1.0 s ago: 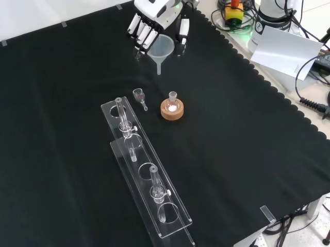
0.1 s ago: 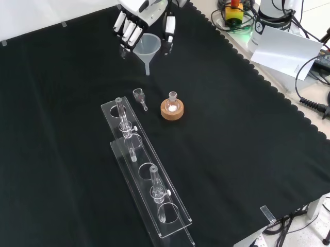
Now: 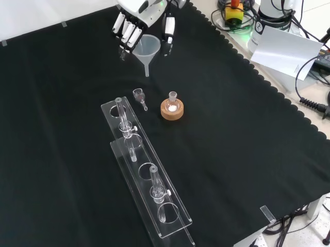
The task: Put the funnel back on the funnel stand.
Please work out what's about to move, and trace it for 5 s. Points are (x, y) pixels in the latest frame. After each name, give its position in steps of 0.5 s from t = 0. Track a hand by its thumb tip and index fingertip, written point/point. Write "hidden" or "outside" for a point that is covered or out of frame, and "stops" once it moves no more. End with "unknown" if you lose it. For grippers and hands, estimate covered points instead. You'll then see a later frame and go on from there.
translucent plastic funnel: (146, 51) (127, 52) (118, 54) (116, 62) (114, 70) (112, 75) (110, 78) (110, 82) (109, 86) (110, 89) (110, 93)
white five-fingered robot hand: (166, 55)/(122, 58) (147, 56)/(103, 59) (139, 59)/(92, 62) (137, 66)/(90, 71) (136, 73)/(88, 80) (134, 77)/(86, 85) (133, 81)/(85, 89) (132, 85)/(84, 94) (131, 89)/(83, 98) (131, 92)/(84, 102) (132, 95)/(86, 105)

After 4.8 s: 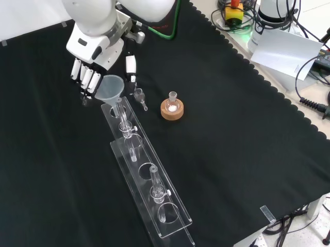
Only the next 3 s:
translucent plastic funnel: (110, 92) (111, 94) (112, 96) (111, 100) (114, 105) stops
white five-fingered robot hand: (131, 94)/(85, 104) (133, 96)/(87, 106) (134, 99)/(88, 109) (131, 100)/(88, 111) (133, 97)/(88, 108) (143, 82)/(96, 89) (150, 73)/(101, 78)

